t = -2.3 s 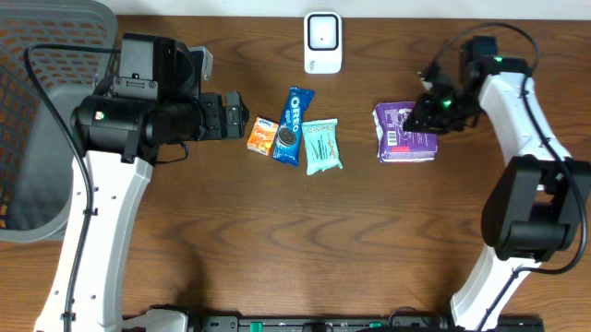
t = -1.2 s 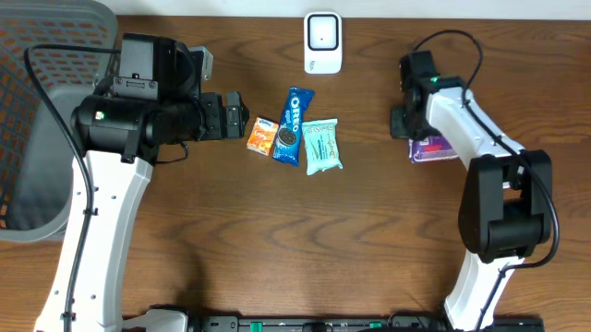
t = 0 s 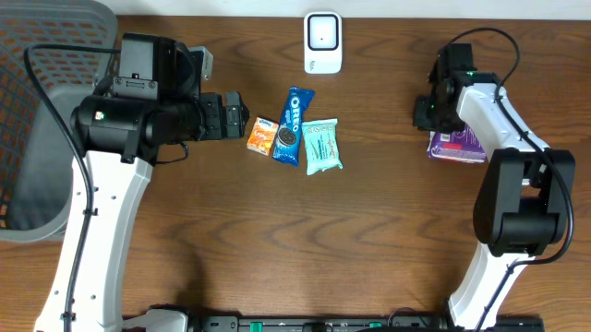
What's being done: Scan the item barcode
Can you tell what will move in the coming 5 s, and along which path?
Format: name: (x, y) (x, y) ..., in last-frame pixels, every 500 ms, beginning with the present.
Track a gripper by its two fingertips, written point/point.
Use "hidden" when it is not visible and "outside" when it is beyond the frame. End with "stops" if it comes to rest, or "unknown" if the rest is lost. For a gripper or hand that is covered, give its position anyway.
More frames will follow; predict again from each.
mint green wipes packet: (321, 146) (321, 146) (321, 146) (321, 146) (322, 146) (371, 144) (374, 144) (377, 144) (403, 143) (401, 140) (382, 140)
robot's right gripper: (419, 123)/(429, 125) (420, 152)/(434, 154) (382, 130)/(407, 135) (328, 131)/(347, 135) (325, 142)/(325, 142) (392, 133)/(392, 133) (370, 136)/(396, 137) (368, 144)/(376, 147) (408, 139)/(409, 139) (416, 139)/(418, 138) (376, 123)/(379, 122)

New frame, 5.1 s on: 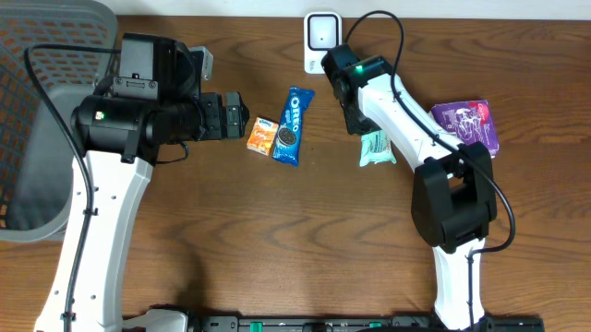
mint green wipes packet: (377, 140) (377, 140) (393, 141) (406, 140) (386, 141) (381, 145) (399, 151) (401, 147) (415, 137) stops
robot's right gripper: (375, 124)/(385, 122) (354, 140)/(374, 136) (369, 142)/(391, 138) (393, 138)/(401, 138) (362, 127)/(363, 128) (392, 142)/(395, 145) (398, 128)/(407, 130) (384, 155)/(393, 156) (386, 146)/(408, 149) (302, 102)/(332, 109) (292, 132)/(292, 132)

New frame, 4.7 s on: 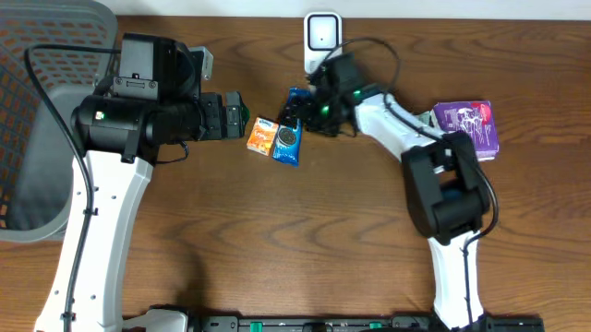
blue Oreo packet: (293, 126) (307, 127) (326, 129) (345, 132) (363, 135) (373, 137) (377, 137) (373, 136) (333, 132) (355, 144) (364, 149)
robot's right gripper: (278, 120)/(304, 127) (309, 133)/(309, 133) (374, 126)/(374, 126) (371, 139)/(372, 138) (346, 149)/(364, 138) (342, 141)/(365, 131) (357, 137)/(375, 130) (359, 134)/(359, 134) (328, 124)/(328, 124) (374, 141)/(380, 145) (353, 138)/(368, 139)

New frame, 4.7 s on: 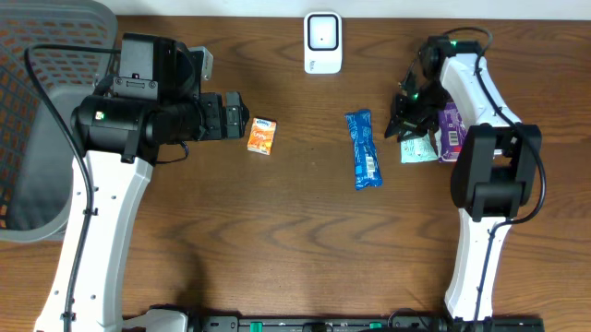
blue Oreo packet: (364, 149) (364, 149) (375, 145) (391, 142) stops
small orange tissue pack: (262, 136) (262, 136) (262, 136) (262, 136) (262, 136) (262, 136) (280, 136) (331, 142) (336, 141) stops
robot's right gripper: (386, 135)/(396, 138) (343, 142)/(360, 141) (367, 142)/(380, 141) (380, 135)/(401, 136) (303, 102)/(328, 103) (246, 114)/(268, 117) (266, 137)/(288, 140) (320, 140)/(347, 142) (343, 108)/(387, 112) (454, 99)/(505, 113) (508, 108)/(550, 128)

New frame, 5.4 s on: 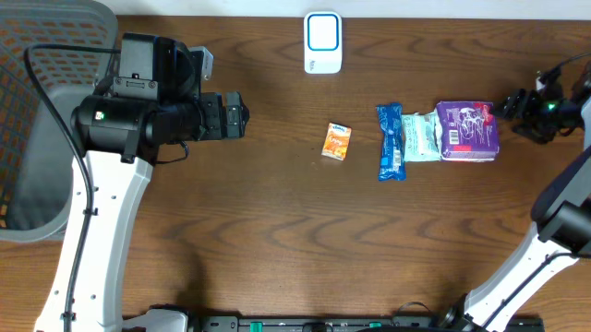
purple and red pad pack: (467, 131) (465, 130) (425, 94) (387, 87) (467, 99) (505, 119) (500, 144) (476, 157) (461, 151) (461, 151) (467, 147)
robot's right gripper: (490, 112)/(510, 127) (478, 129)/(478, 129) (464, 79)/(464, 79) (377, 83)/(377, 83) (489, 84)/(489, 84) (516, 115)/(516, 115) (501, 146)/(506, 146) (440, 109)/(481, 114) (487, 128)/(518, 148) (486, 144)/(499, 159) (478, 152)/(478, 152)

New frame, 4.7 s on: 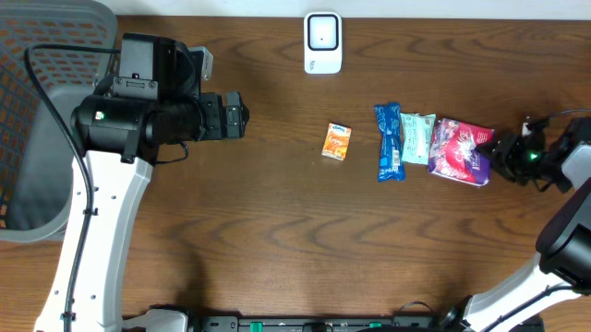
purple and red pad pack: (461, 151) (472, 144) (464, 101) (447, 127) (449, 127) (449, 121) (421, 96) (359, 54) (329, 23) (375, 24) (493, 80)
robot's right gripper: (478, 148)/(485, 157) (493, 138)/(493, 138) (488, 98)/(488, 98) (511, 128)/(530, 146) (462, 123)/(479, 144) (462, 131)/(462, 131) (466, 100)/(466, 100) (372, 51)/(372, 51) (340, 11)/(340, 11) (375, 23)/(375, 23) (540, 82)/(540, 82)

